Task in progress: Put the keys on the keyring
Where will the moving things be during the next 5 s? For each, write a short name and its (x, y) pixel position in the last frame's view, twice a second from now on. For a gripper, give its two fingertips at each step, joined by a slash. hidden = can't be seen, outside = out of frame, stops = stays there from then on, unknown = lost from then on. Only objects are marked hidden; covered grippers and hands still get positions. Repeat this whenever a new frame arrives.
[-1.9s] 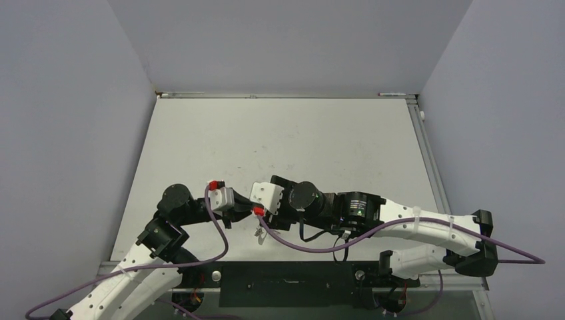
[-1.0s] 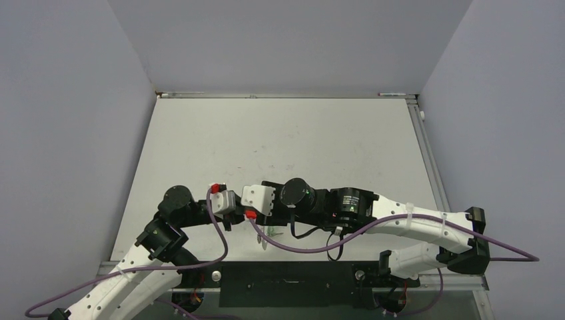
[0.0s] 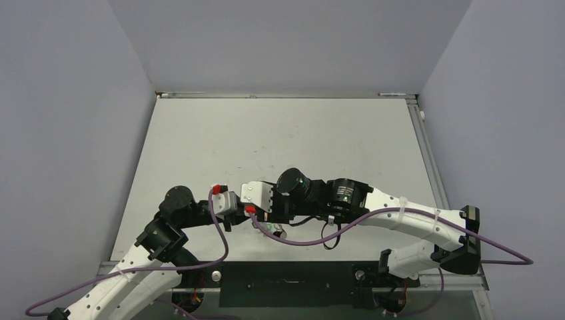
robot's left gripper: (264, 210)/(264, 210) (264, 210)/(264, 210) (260, 201)/(263, 215) (257, 200)/(259, 209) (262, 204)/(263, 210) (263, 208)/(263, 208) (262, 208)/(262, 208) (262, 207)/(262, 207) (256, 201)/(258, 217) (260, 206)/(261, 213) (261, 211)/(261, 212)
robot's right gripper: (266, 211)/(267, 200) (265, 210)/(265, 209) (267, 211)/(267, 210) (272, 206)/(272, 206) (268, 210)/(268, 209) (267, 210)/(267, 210) (266, 209)/(266, 208) (270, 204)/(270, 203) (268, 205)/(268, 205) (264, 212)/(264, 212) (263, 214)/(263, 214)

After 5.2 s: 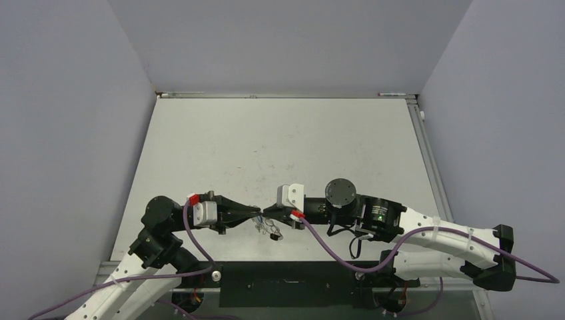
robot's left gripper: (261, 211)/(261, 212) (261, 211)/(261, 211) (262, 206)/(262, 206) (263, 207)/(263, 207) (263, 206)/(263, 206) (262, 206)/(262, 206) (256, 194)/(260, 208) (249, 191)/(254, 205) (250, 199)/(253, 214) stops
robot's right gripper: (262, 214)/(262, 214) (261, 214)/(261, 213) (266, 215)/(268, 195) (264, 211)/(265, 203) (263, 208)/(264, 202) (262, 206)/(262, 205) (261, 207)/(261, 207) (269, 200)/(269, 200) (275, 203)/(275, 203) (278, 203)/(278, 202) (283, 202)/(283, 202)

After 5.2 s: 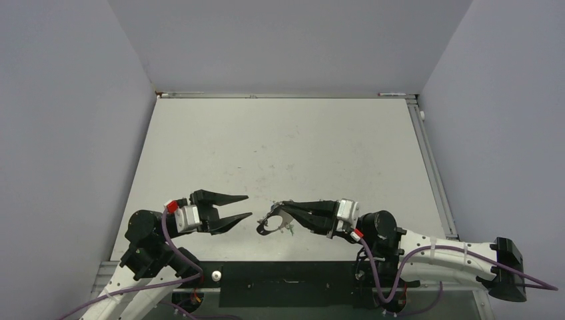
metal keyring with tagged keys: (275, 220) (273, 222) (270, 225) (270, 227) (272, 235) (269, 239) (266, 240) (266, 238) (266, 236) (269, 238) (263, 238)
robot's left gripper: (248, 199)/(251, 210) (248, 199)/(251, 210) (249, 199)/(251, 210) (249, 198)/(252, 210) (250, 204)/(253, 218) (256, 219)/(256, 226) (258, 221)/(258, 226) (259, 224)/(259, 224) (259, 223)/(259, 223) (258, 211)/(258, 233) (257, 215)/(256, 232)
robot's right gripper: (282, 204)/(282, 204) (278, 206)/(278, 206) (275, 208)/(275, 207) (275, 211)/(275, 210) (275, 219)/(275, 218) (268, 223)/(269, 223) stops

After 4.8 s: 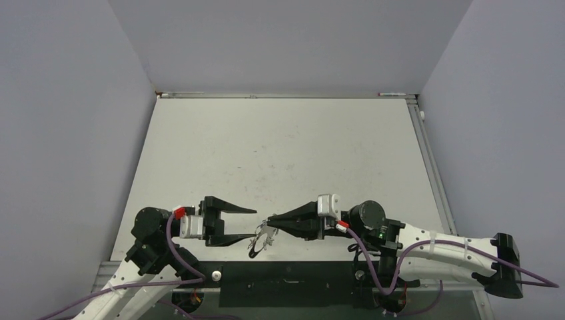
metal keyring with tagged keys: (263, 238) (264, 239) (264, 241) (266, 242) (260, 241) (260, 238) (256, 235) (256, 231) (255, 229) stops
robot's right gripper: (268, 221)/(268, 221) (265, 223)/(265, 222) (268, 225)/(268, 225) (269, 224)/(269, 224) (260, 225)/(260, 224) (264, 220)/(264, 220) (257, 218)/(257, 217) (257, 211)/(257, 211) (250, 214)/(250, 213) stops

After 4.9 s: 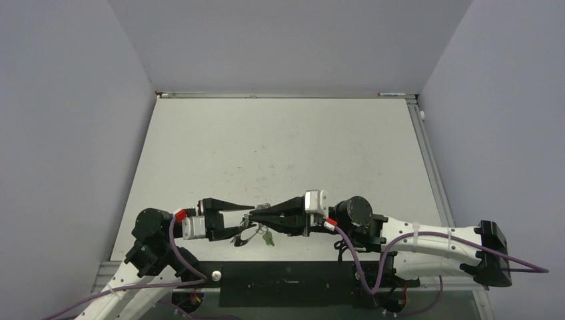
metal keyring with tagged keys: (252, 226) (251, 230) (256, 235) (255, 232) (256, 235) (257, 230) (259, 206) (264, 185) (269, 168) (268, 176) (268, 174)
robot's left gripper: (255, 210)/(256, 221) (254, 206)/(256, 225) (252, 206)/(254, 227) (253, 206)/(256, 226) (254, 212)/(255, 222) (253, 209)/(253, 209) (255, 192)/(255, 192) (254, 168)/(254, 168) stops
robot's right gripper: (249, 216)/(249, 216) (254, 215)/(254, 214) (258, 215)/(258, 214) (261, 215)/(261, 214) (257, 216)/(257, 215) (258, 215)/(258, 215) (270, 214)/(275, 199) (280, 197)/(297, 181) (275, 200)/(293, 185) (293, 188)/(309, 174) (279, 192)/(289, 174)

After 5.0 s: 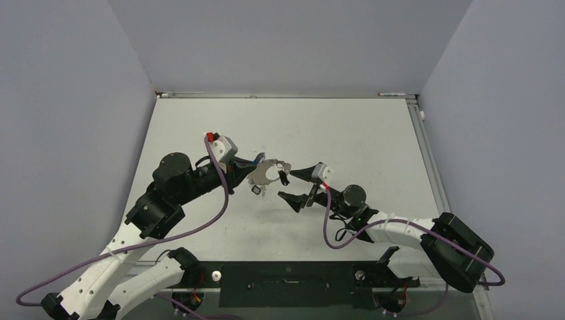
metal keyring with tagged keys: (268, 173) (268, 179) (263, 181) (265, 173) (283, 181) (270, 185) (285, 185) (284, 186) (258, 192) (286, 188) (293, 190)
robot's left gripper: (256, 165)/(256, 165) (255, 166)/(255, 166) (253, 165)/(253, 165) (237, 160)/(257, 178) (220, 158)/(245, 170) (212, 157)/(239, 167) (213, 157)/(239, 167) (214, 157)/(240, 168) (207, 157)/(234, 166) stops
robot's right gripper: (279, 191)/(289, 173) (274, 192)/(278, 180) (273, 192)/(273, 191) (280, 189)/(280, 188) (296, 186)/(296, 186) (278, 189)/(279, 189) (298, 191)/(298, 192) (300, 191)/(300, 191) (266, 194)/(266, 194) (297, 194)/(297, 194) (303, 193)/(309, 194)

